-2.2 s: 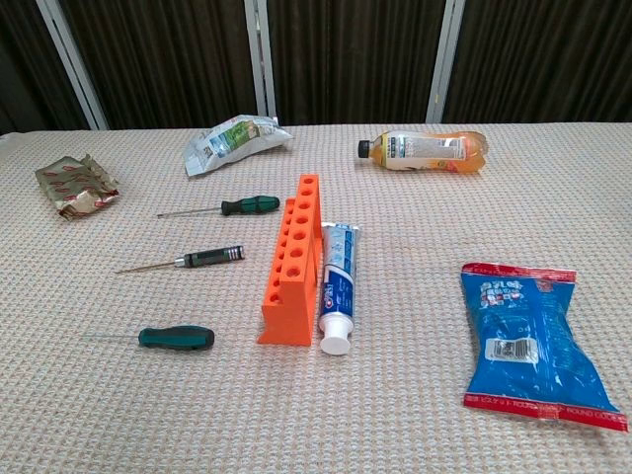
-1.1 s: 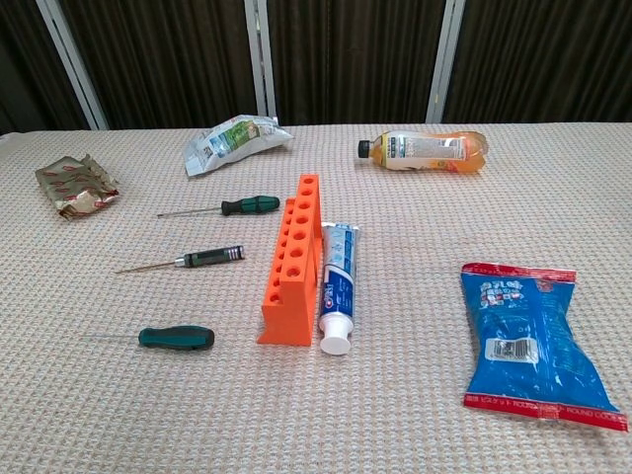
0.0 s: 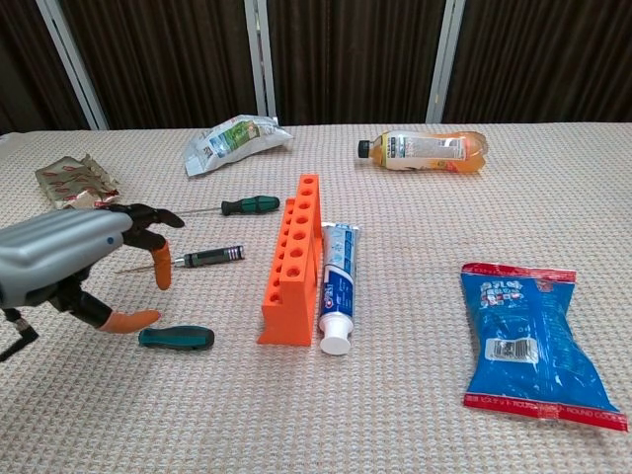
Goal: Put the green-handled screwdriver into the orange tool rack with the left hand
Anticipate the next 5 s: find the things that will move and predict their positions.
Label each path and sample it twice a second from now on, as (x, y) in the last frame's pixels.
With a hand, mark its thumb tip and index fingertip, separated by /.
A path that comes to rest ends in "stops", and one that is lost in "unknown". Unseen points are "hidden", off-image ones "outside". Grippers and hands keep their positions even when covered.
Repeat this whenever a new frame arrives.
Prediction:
teal and black screwdriver: (164, 338) (164, 338) (164, 338) (164, 337) (162, 338) (179, 261) (230, 133) (288, 75) (301, 89) (300, 108) (296, 121)
left robot hand: (158, 315)/(164, 286) (191, 343)/(197, 313) (192, 351)/(203, 319) (189, 350)/(208, 323) (190, 355)/(203, 331) (200, 259)/(213, 234) (240, 102)/(253, 80) (292, 25)/(306, 15) (306, 49)/(319, 39) (307, 74)/(319, 61) (301, 88)/(313, 74)

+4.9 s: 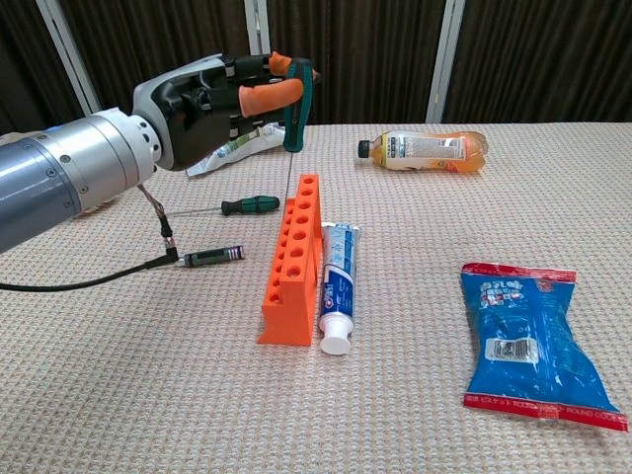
teal and black screwdriver: (295, 120) (297, 121) (304, 125) (304, 125) (311, 122) (312, 127) (307, 146) (302, 171) (297, 187) (294, 197) (293, 204)
orange tool rack: (294, 267) (294, 267) (294, 267) (293, 268) (293, 268) (293, 268) (293, 268) (292, 269) (290, 276) (287, 290) (286, 292)
left robot hand: (300, 88)/(313, 74) (303, 89)/(315, 75) (311, 93)/(323, 81) (310, 93)/(321, 83) (317, 90)/(328, 79) (318, 96)/(329, 85) (312, 117)/(323, 104) (305, 145)/(317, 129) (299, 159)/(310, 145) (297, 163)/(307, 154) (296, 162)/(307, 159)

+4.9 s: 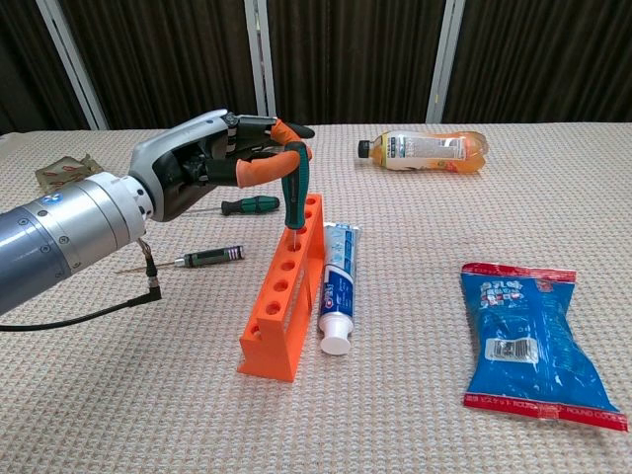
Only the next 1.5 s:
teal and black screwdriver: (295, 199) (282, 224) stops
left robot hand: (298, 159)/(309, 155) (287, 175)/(300, 175) (282, 164)/(299, 131) (238, 105)/(270, 83)

